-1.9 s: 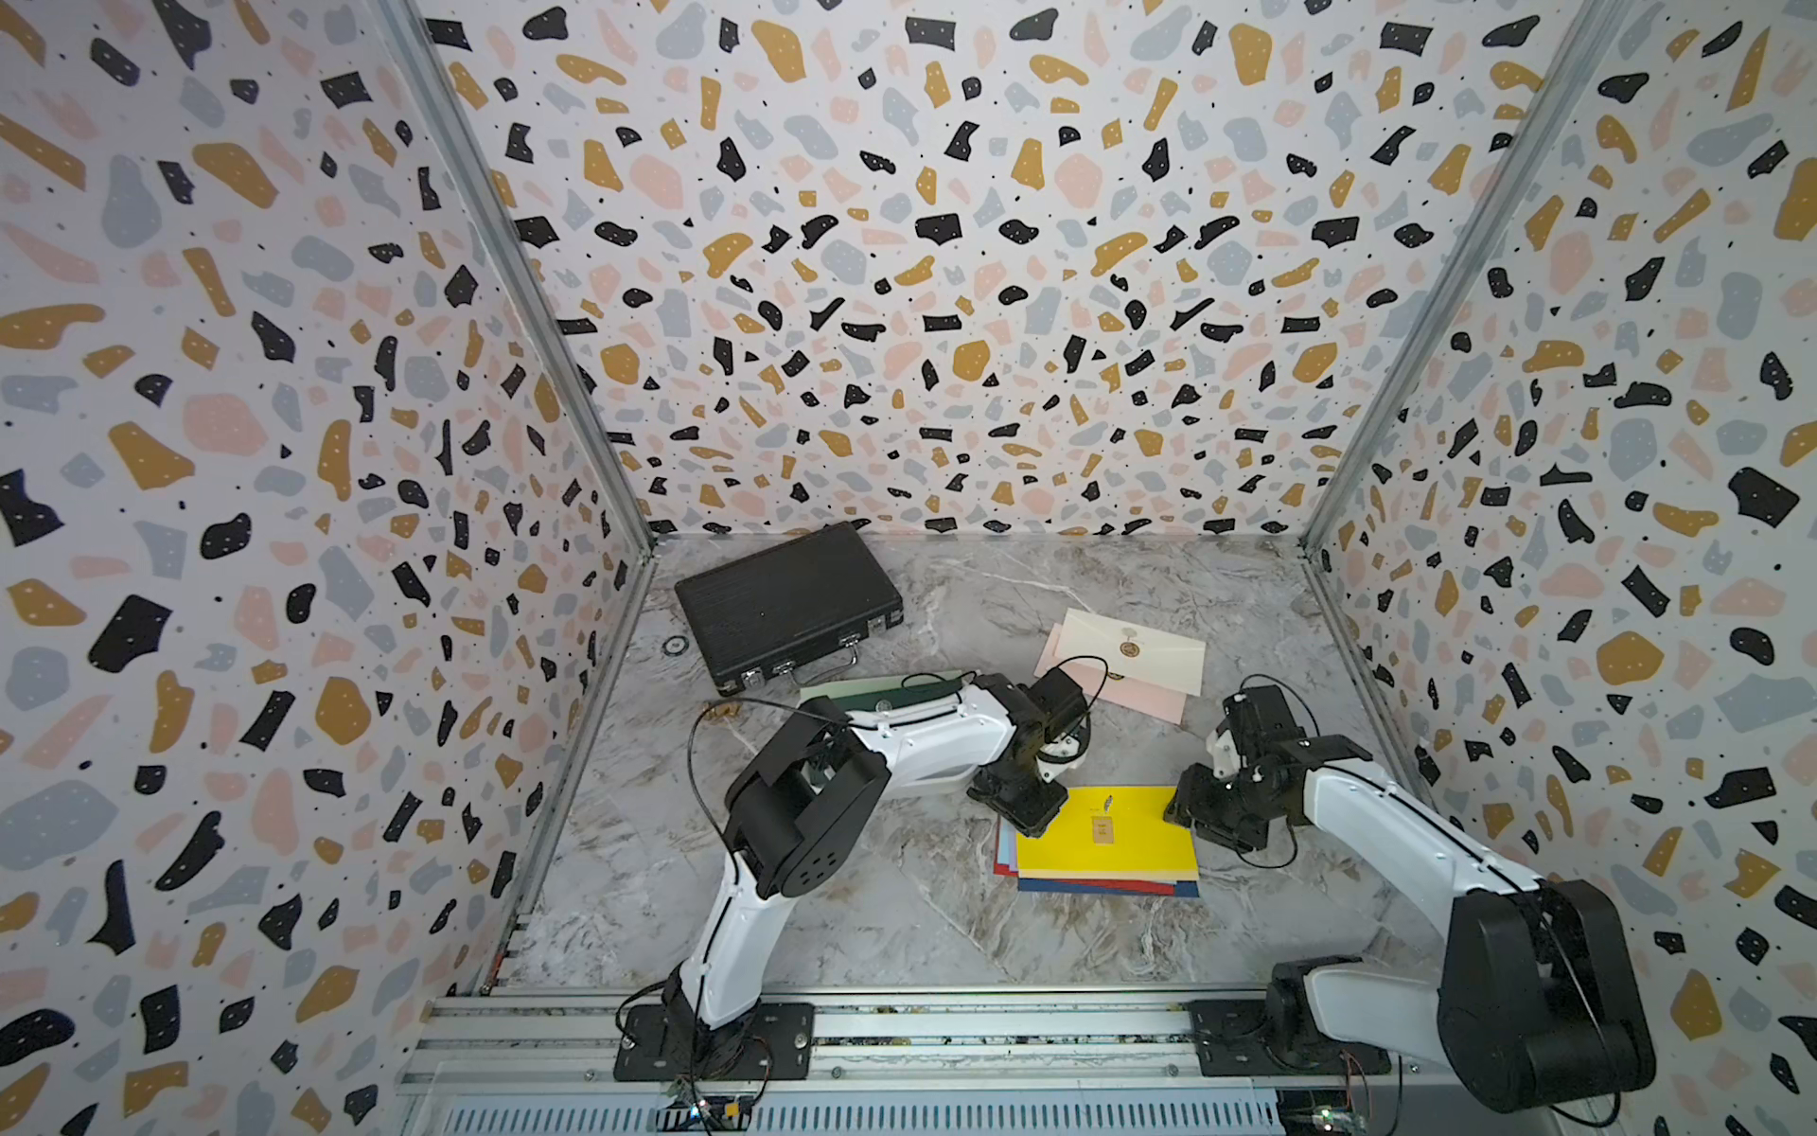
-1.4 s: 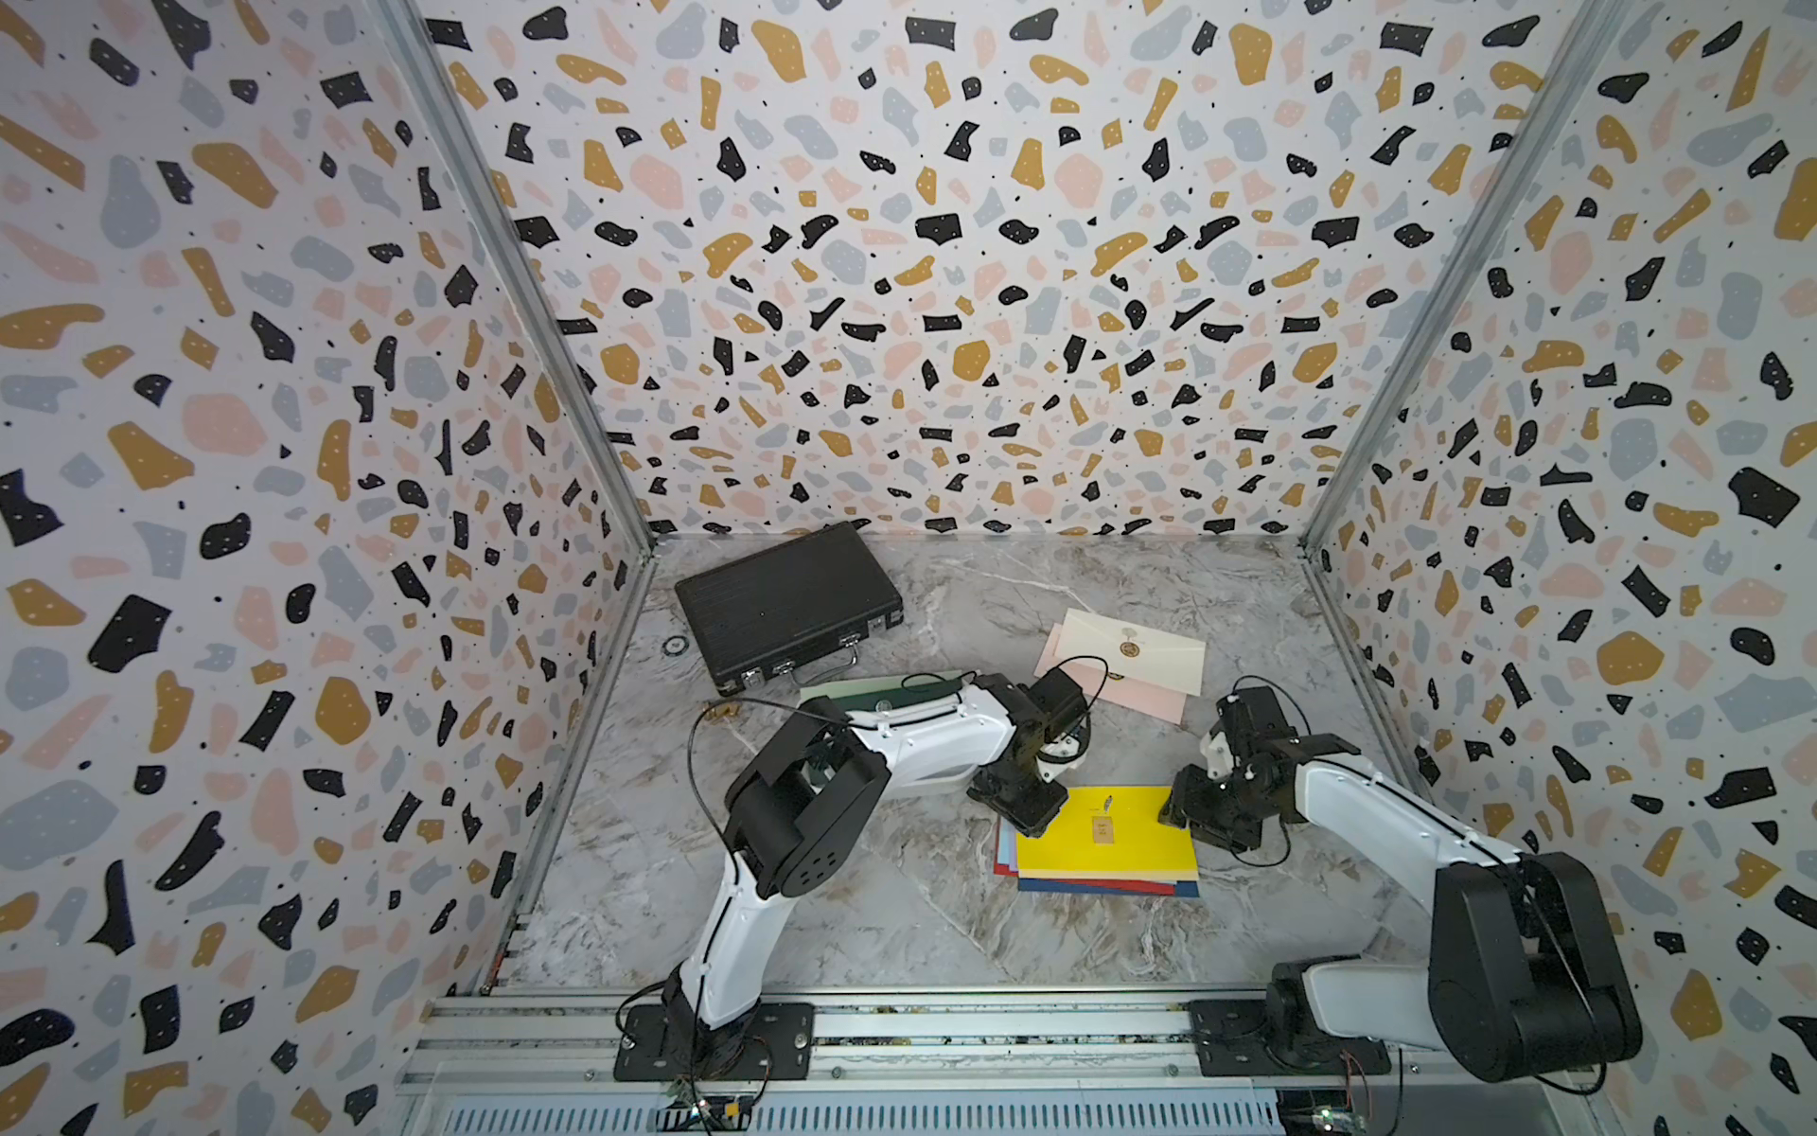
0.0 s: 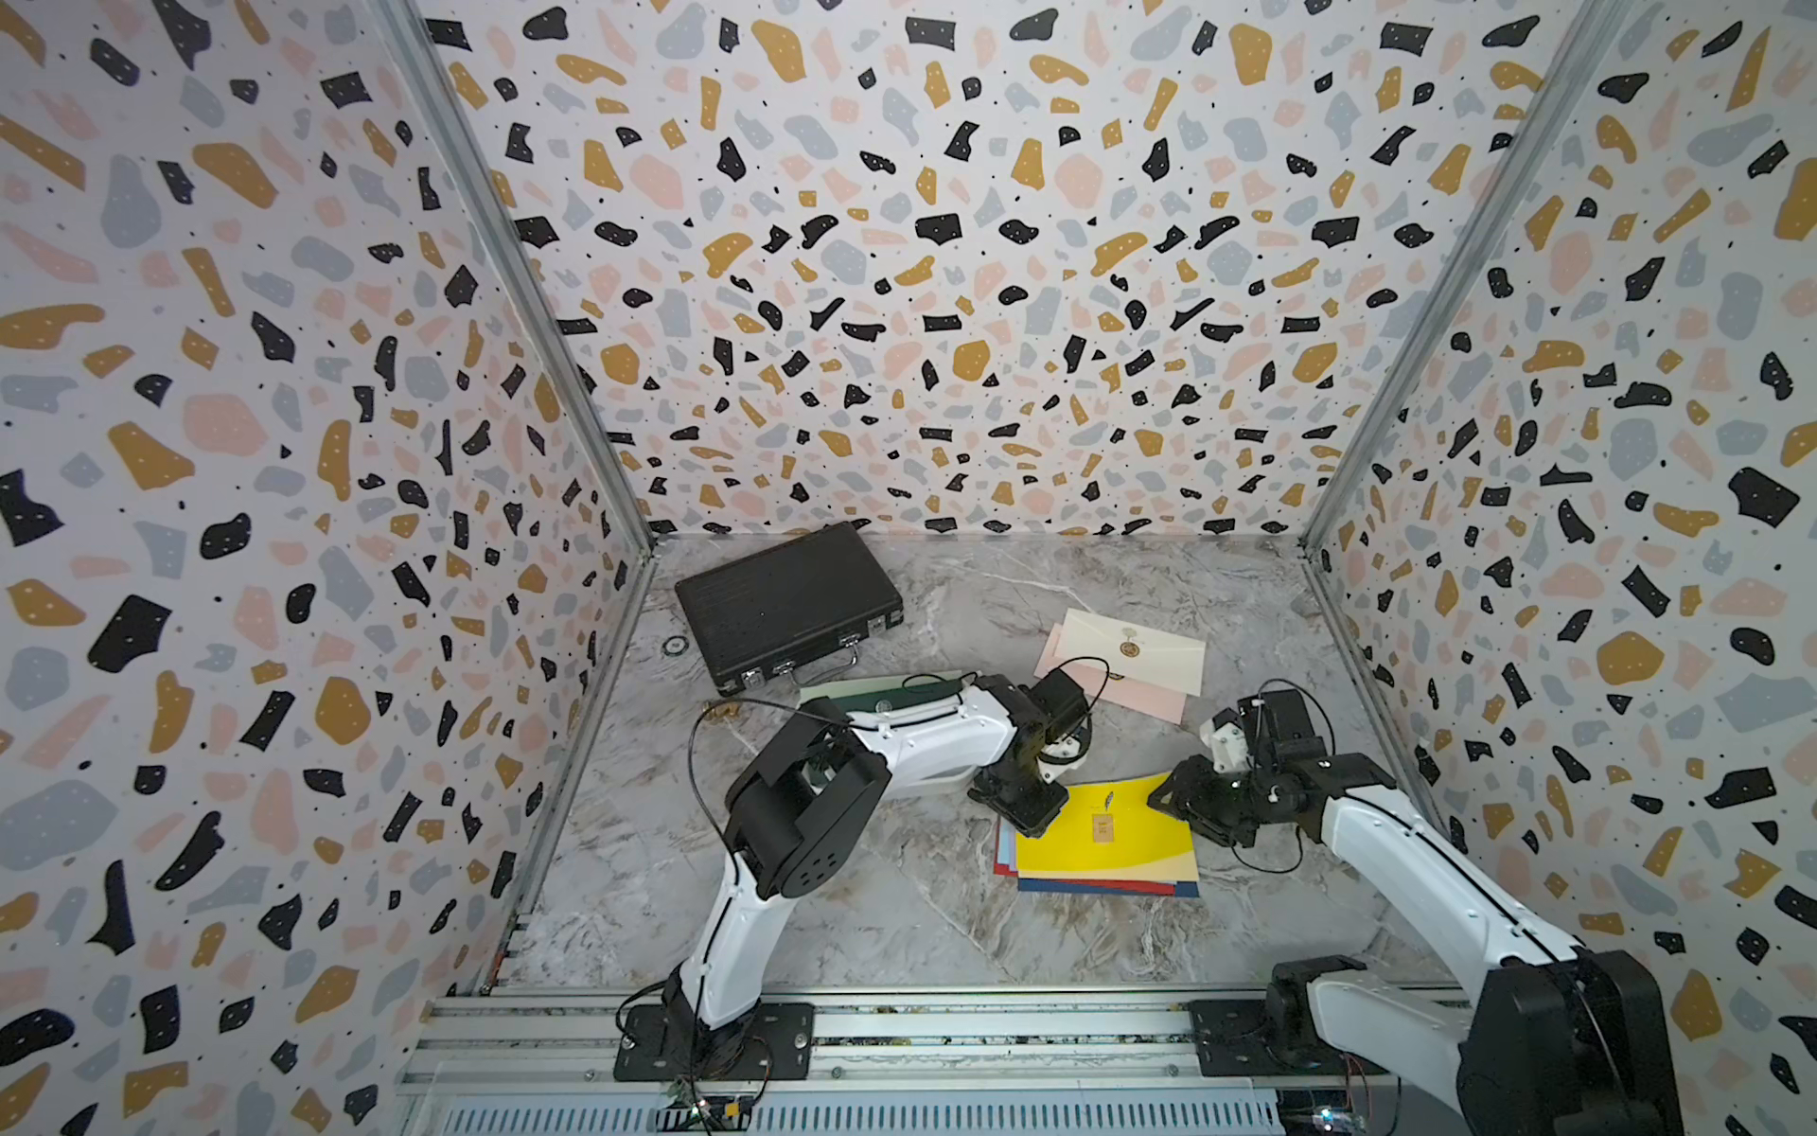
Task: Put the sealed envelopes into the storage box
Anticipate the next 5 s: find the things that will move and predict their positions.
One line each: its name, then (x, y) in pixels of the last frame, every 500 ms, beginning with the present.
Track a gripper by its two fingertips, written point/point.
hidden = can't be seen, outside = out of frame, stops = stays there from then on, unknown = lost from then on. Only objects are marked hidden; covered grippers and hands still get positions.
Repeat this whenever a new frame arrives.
yellow envelope: (1104, 829) (1106, 810) (1084, 786) (1029, 809) (1015, 827) (1015, 827) (998, 811) (932, 751) (892, 723) stops
left gripper: (1033, 835)/(1039, 832) (1040, 814)/(1052, 805) (1028, 783)/(1054, 766) (1002, 803)/(1032, 788) (1007, 832)/(1019, 822) (1004, 823)/(1014, 814) (987, 800)/(998, 793) (924, 754)/(935, 748) (884, 723)/(894, 719) (881, 717)/(890, 714) (875, 708)/(890, 701)
right gripper: (1150, 798)/(1158, 807) (1157, 796)/(1162, 805) (1134, 777)/(1139, 786) (1087, 799)/(1090, 806) (1082, 809)/(1085, 817) (1082, 808)/(1085, 816) (1090, 798)/(1088, 815) (1101, 792)/(1094, 813) stops

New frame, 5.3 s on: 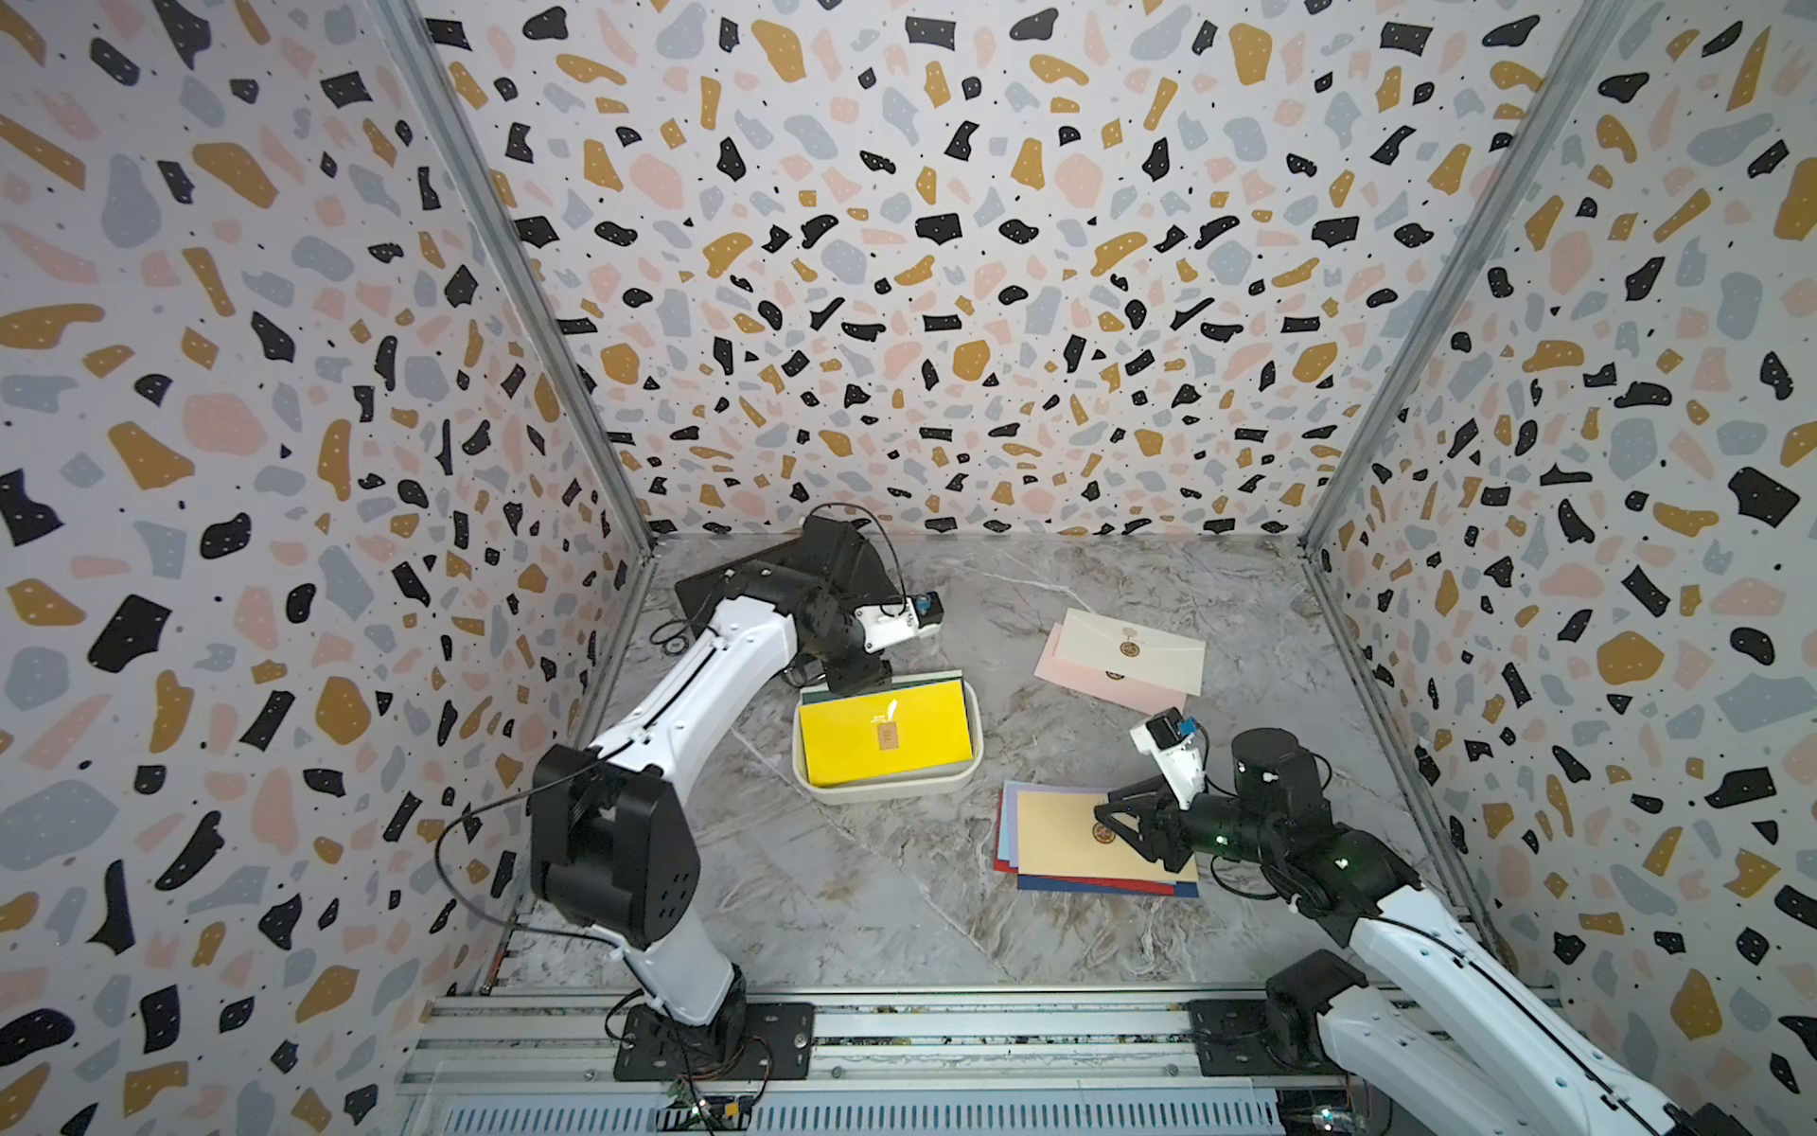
left gripper: (863, 690)/(889, 676) (881, 672)/(917, 636) (944, 697)/(977, 664) (1019, 788)/(1039, 775) (1032, 831)/(1043, 824) (1031, 843)/(1039, 838) (1031, 843)/(1040, 838) (1033, 843)/(1042, 838) (1033, 843)/(1042, 838) (1034, 841)/(1044, 835) (1027, 822)/(1045, 810)
right gripper: (1107, 792)/(1099, 812) (1145, 799)/(1144, 818) (1176, 812)/(1177, 835) (1174, 834)/(1180, 855) (1167, 831)/(1175, 849) (1166, 825)/(1173, 840) (1170, 821)/(1175, 832) (1168, 814)/(1174, 825) (1161, 804)/(1167, 812) stops

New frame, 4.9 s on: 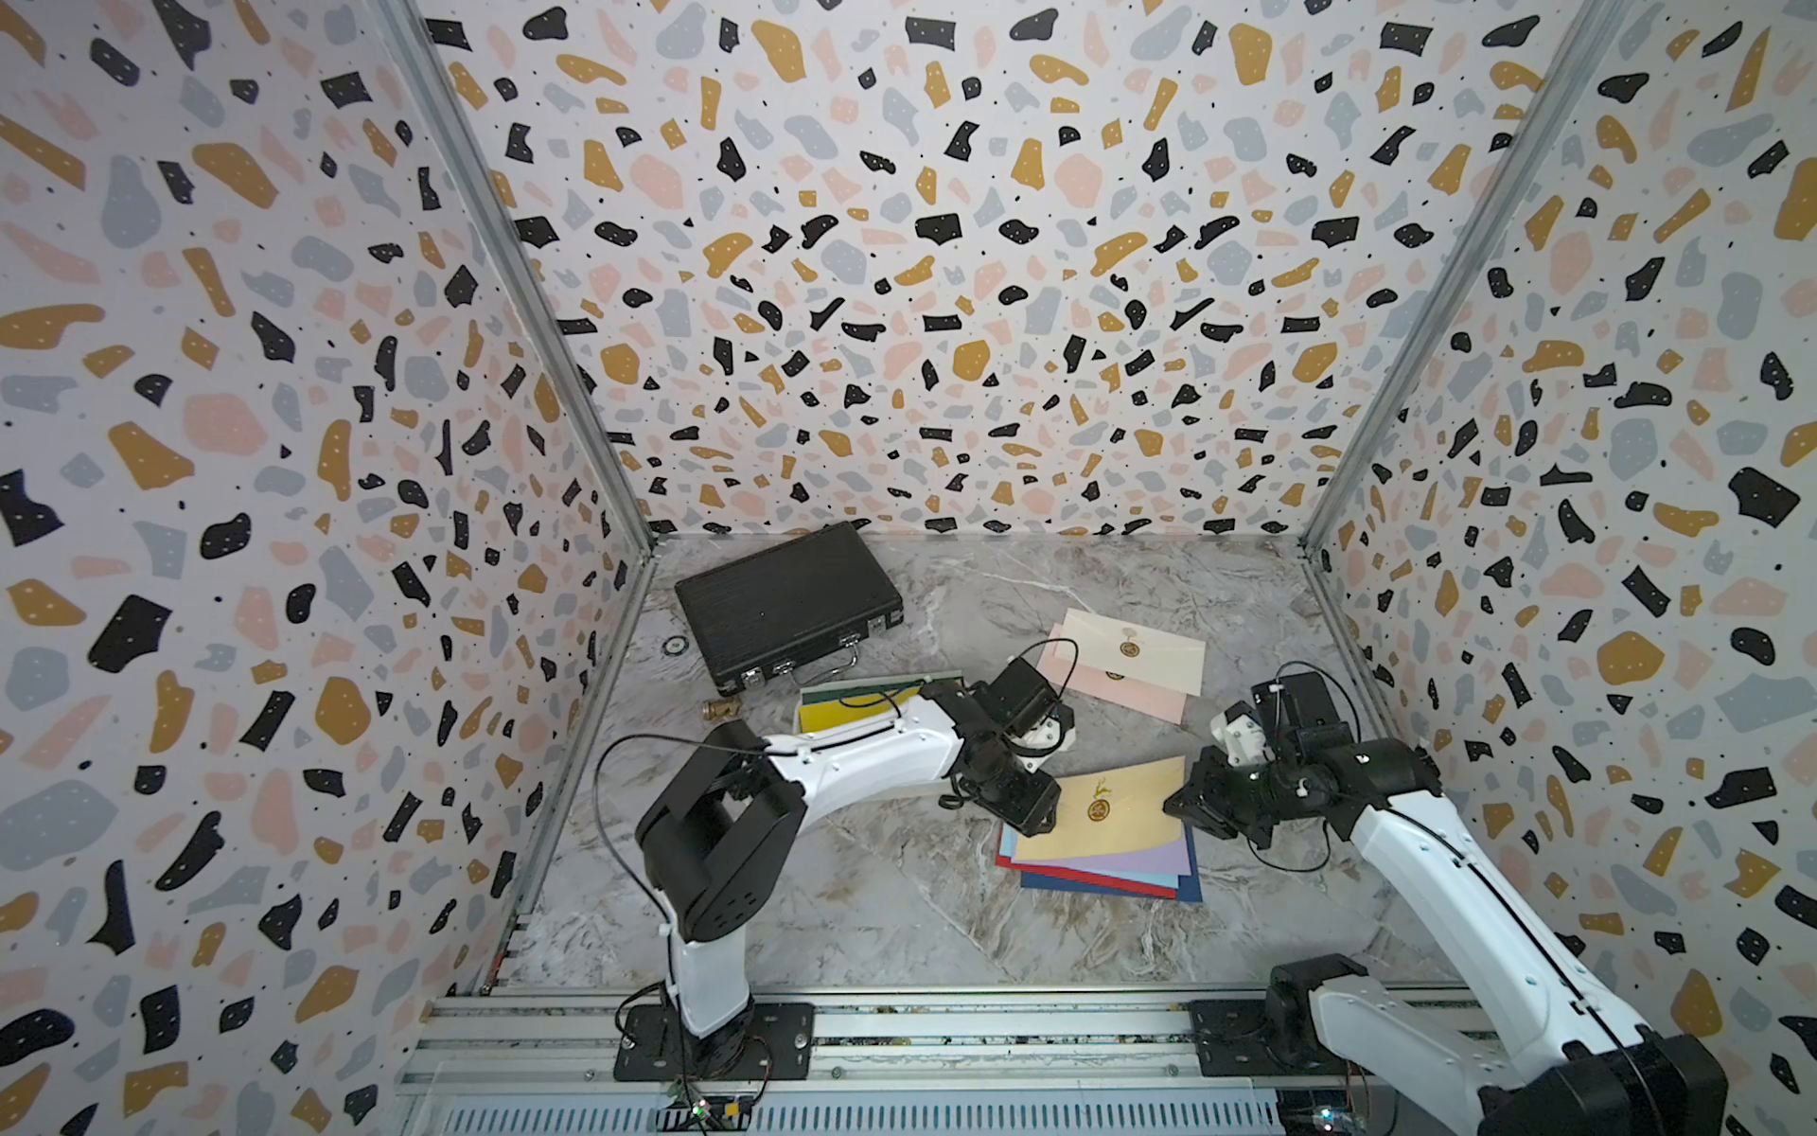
tan envelope: (1099, 809) (1096, 775) (1043, 830) (1025, 843) (1018, 835) (985, 795) (952, 755) (894, 726) stops
left gripper: (1036, 835)/(1050, 826) (1002, 787)/(1031, 764) (967, 815)/(1000, 790) (999, 852)/(1013, 838) (994, 840)/(1006, 831) (968, 807)/(980, 798) (942, 773)/(954, 765) (890, 732)/(901, 726) (884, 725)/(893, 722) (879, 726)/(891, 721) (862, 705)/(890, 686)
right gripper: (1164, 804)/(1170, 812) (1153, 775)/(1155, 784) (1115, 833)/(1118, 842) (1107, 846)/(1110, 855) (1106, 840)/(1107, 852) (1114, 824)/(1109, 849) (1123, 807)/(1110, 847) stops

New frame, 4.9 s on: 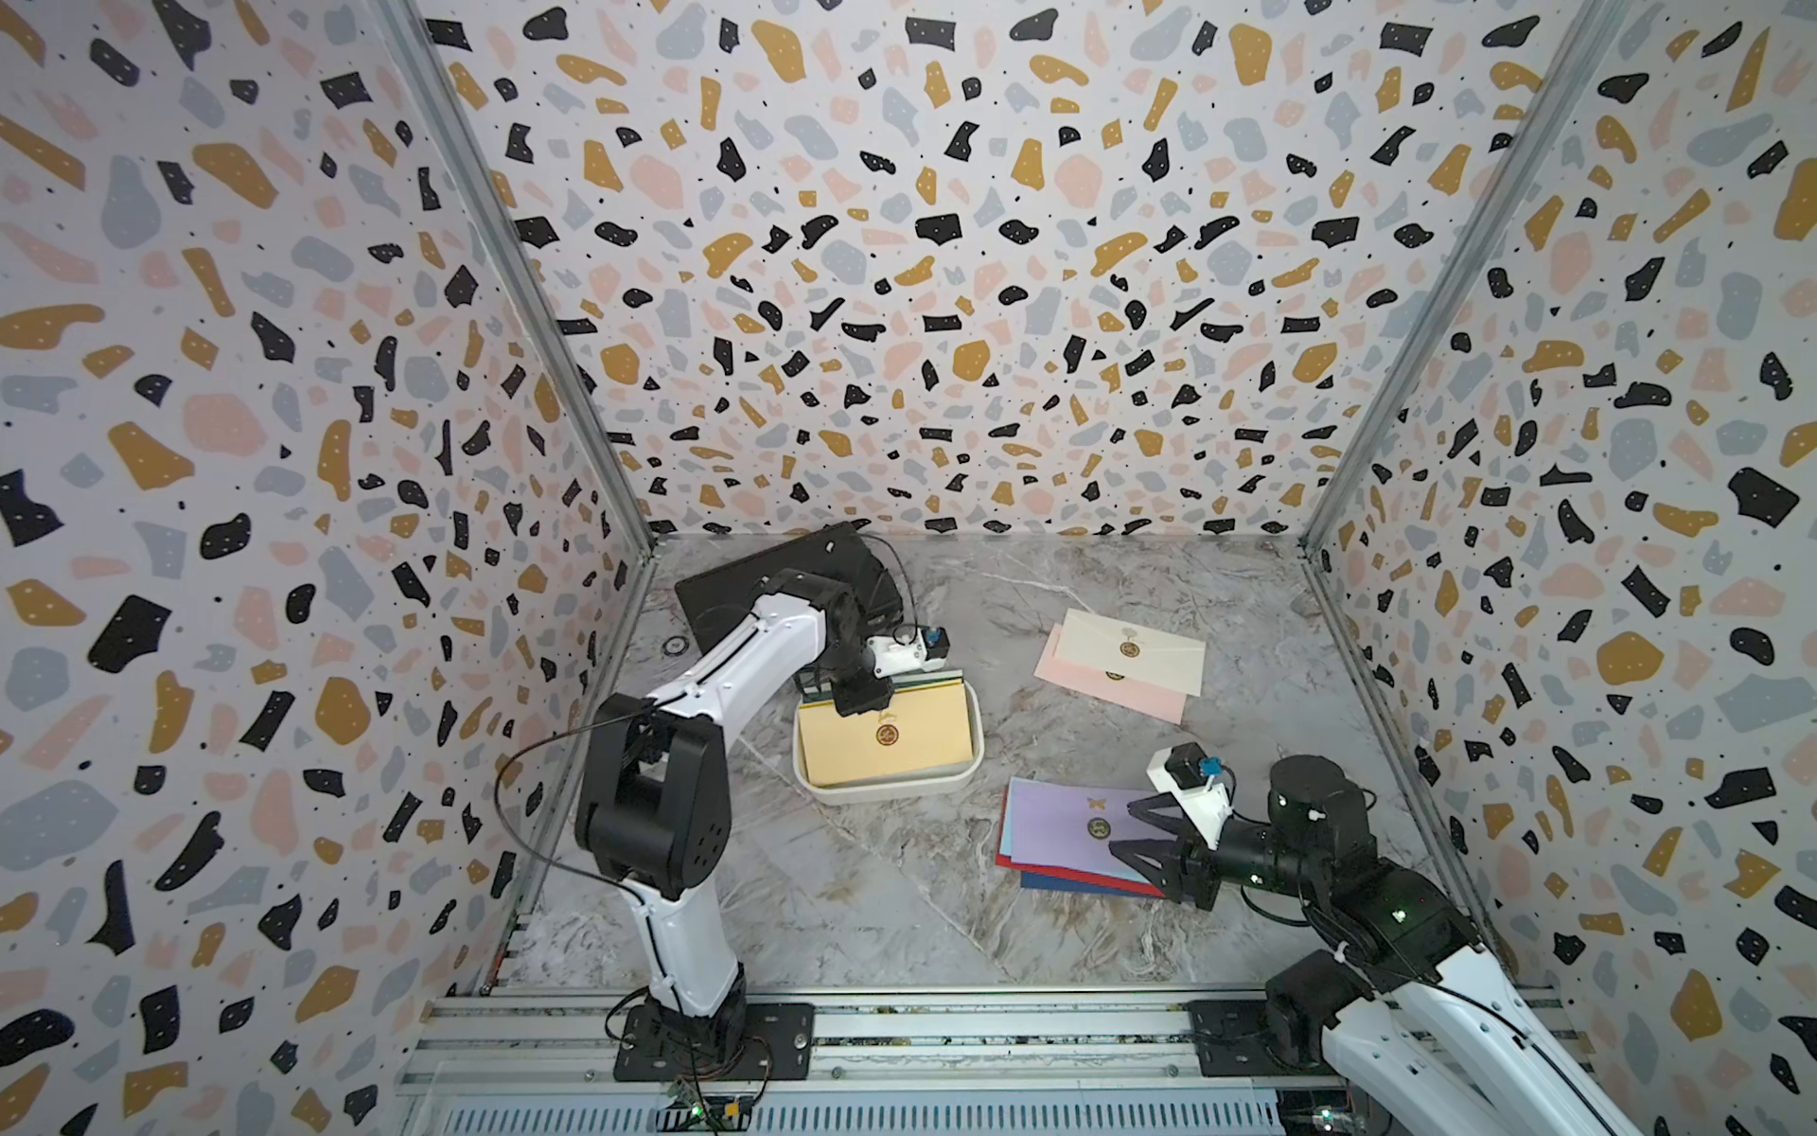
lavender envelope: (1101, 832) (1101, 832) (1101, 832) (1101, 832) (1101, 832) (1101, 832) (1097, 819) (1082, 805) (1043, 812) (1021, 824) (1010, 822)
left gripper: (863, 710)/(889, 699) (857, 682)/(893, 637) (959, 774)/(991, 734) (1022, 843)/(1039, 827) (1030, 850)/(1039, 843) (1031, 846)/(1042, 841) (1028, 846)/(1040, 841) (1017, 823)/(1044, 794) (978, 817)/(1014, 791) (986, 830)/(1009, 813) (999, 822)/(1010, 812)
right gripper: (1127, 807)/(1110, 846) (1144, 800)/(1144, 836) (1173, 806)/(1174, 838) (1173, 817)/(1174, 844) (1157, 828)/(1168, 850) (1153, 832)/(1164, 849) (1153, 819)/(1162, 830) (1143, 802)/(1149, 811) (1111, 809)/(1115, 818) (1097, 819)/(1100, 828) (1109, 808)/(1099, 832)

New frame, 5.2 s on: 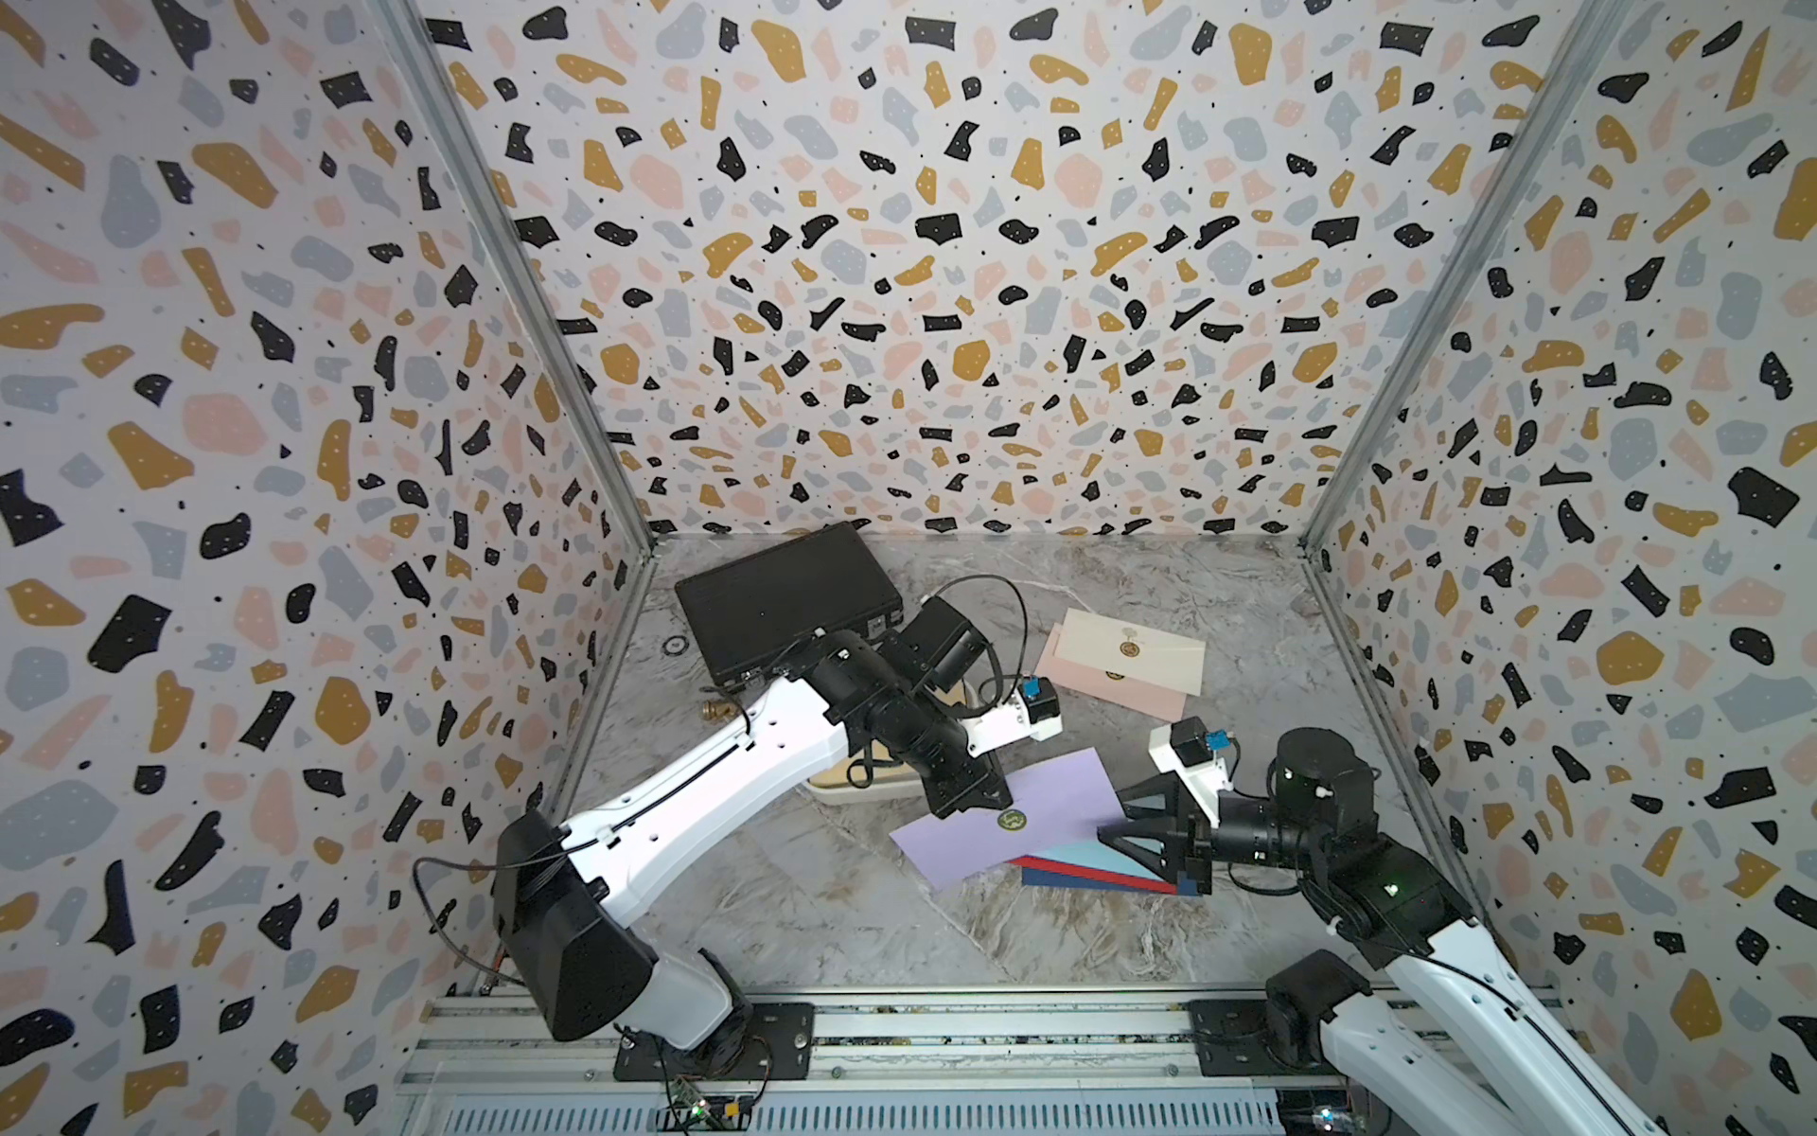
lavender envelope: (1005, 818) (934, 758) (903, 735) stops
left gripper: (996, 809)/(1008, 801) (930, 764)/(942, 756) (905, 731)/(916, 725) (896, 725)/(913, 717) (886, 727)/(911, 716) (860, 684)/(900, 645) (911, 682)/(948, 642) (1007, 803)/(1030, 780) (1006, 824)/(1021, 814) stops
right gripper: (1119, 798)/(1099, 832) (1116, 798)/(1102, 829) (1118, 798)/(1104, 829) (1120, 799)/(1106, 829) (1121, 801)/(1104, 829) (1119, 804)/(1119, 818) (1153, 812)/(1155, 841) (1163, 813)/(1166, 842) (1160, 817)/(1164, 845) (1156, 823)/(1164, 849) (1146, 829)/(1157, 849)

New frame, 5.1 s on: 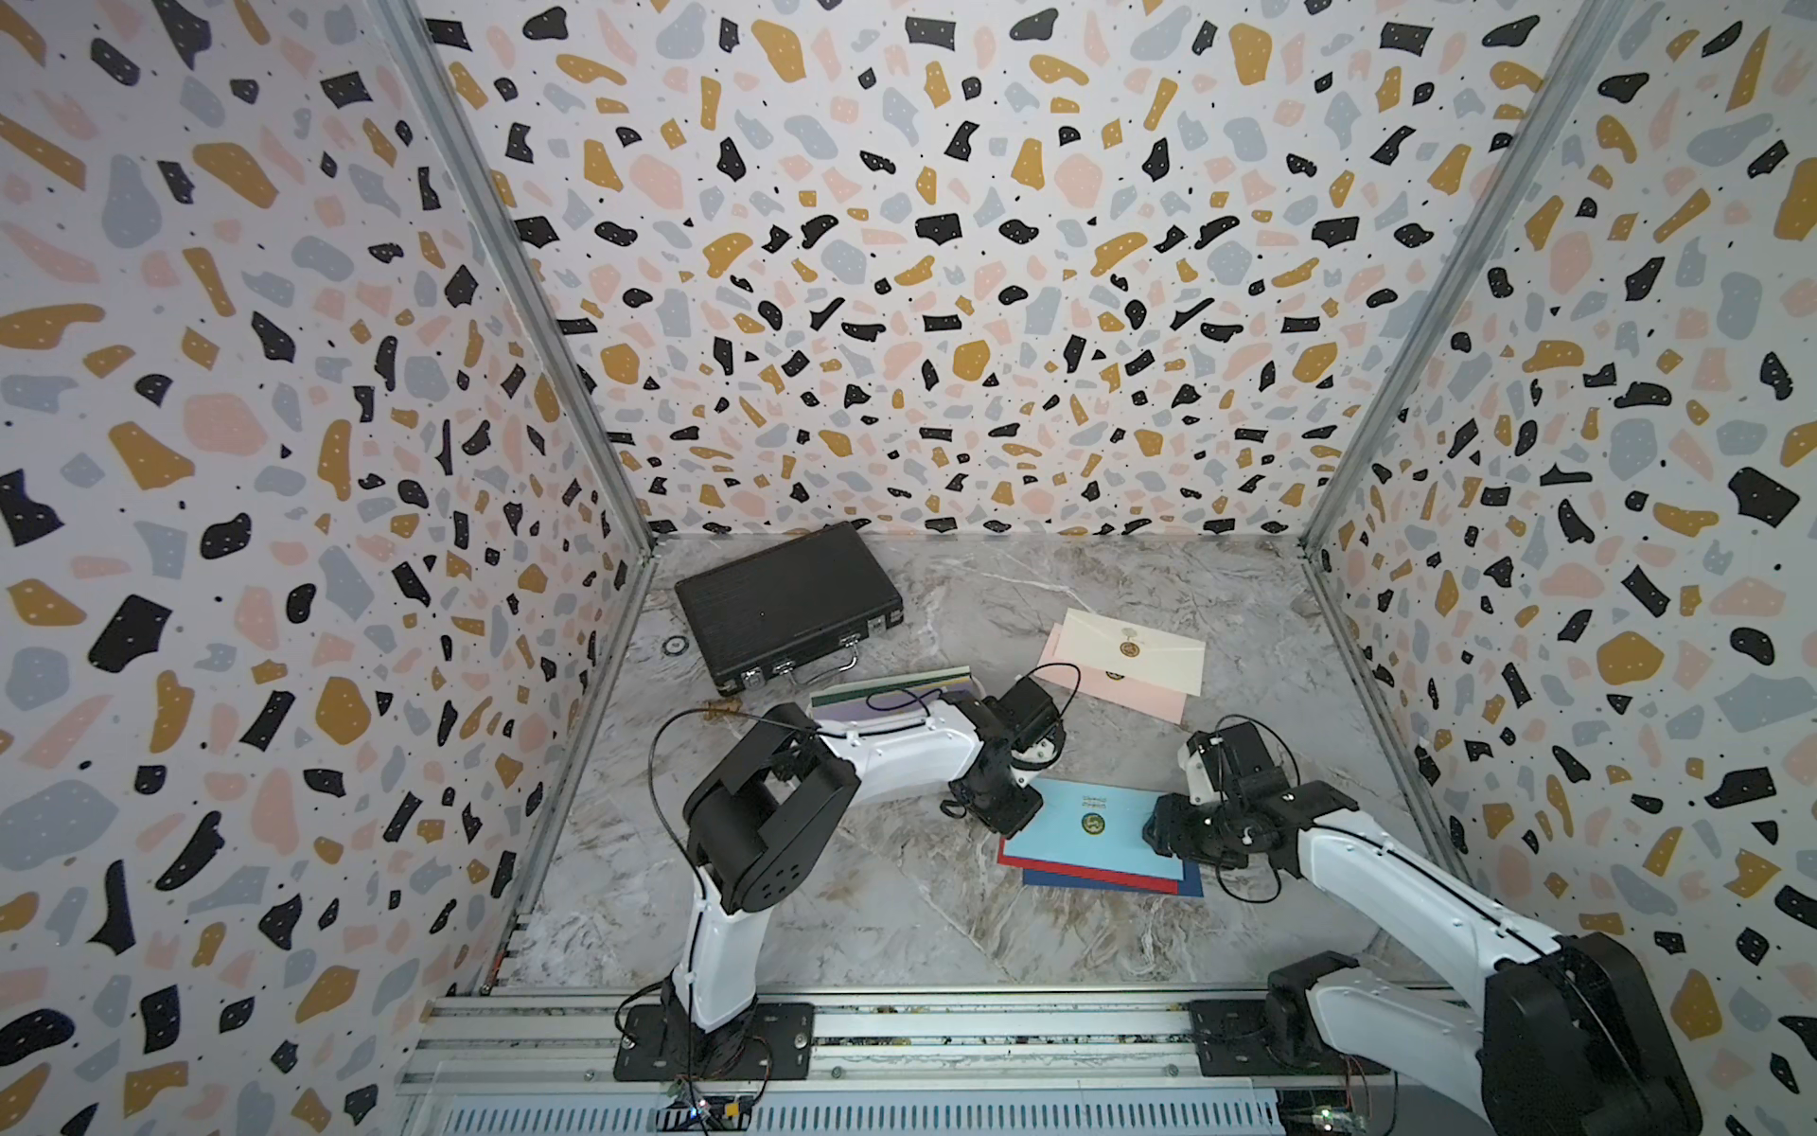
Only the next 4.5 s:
light blue envelope: (1093, 829) (1093, 829) (1093, 825) (1090, 813) (1077, 790) (1053, 789) (1021, 829) (1012, 829) (958, 778) (905, 733)
left gripper: (1008, 835)/(1019, 826) (1008, 835)/(1019, 826) (1008, 835)/(1019, 826) (1008, 835)/(1019, 826) (988, 812)/(1018, 787) (978, 805)/(1016, 770) (998, 838)/(1016, 820) (1002, 831)/(1014, 822) (953, 781)/(964, 774) (902, 729)/(914, 723)
right gripper: (1144, 829)/(1155, 849) (1149, 832)/(1161, 851) (1148, 825)/(1158, 841) (1145, 806)/(1154, 816) (1131, 792)/(1138, 801) (1115, 796)/(1119, 804) (1100, 827)/(1103, 836) (1109, 817)/(1100, 834) (1120, 799)/(1105, 825) (1121, 797)/(1110, 822)

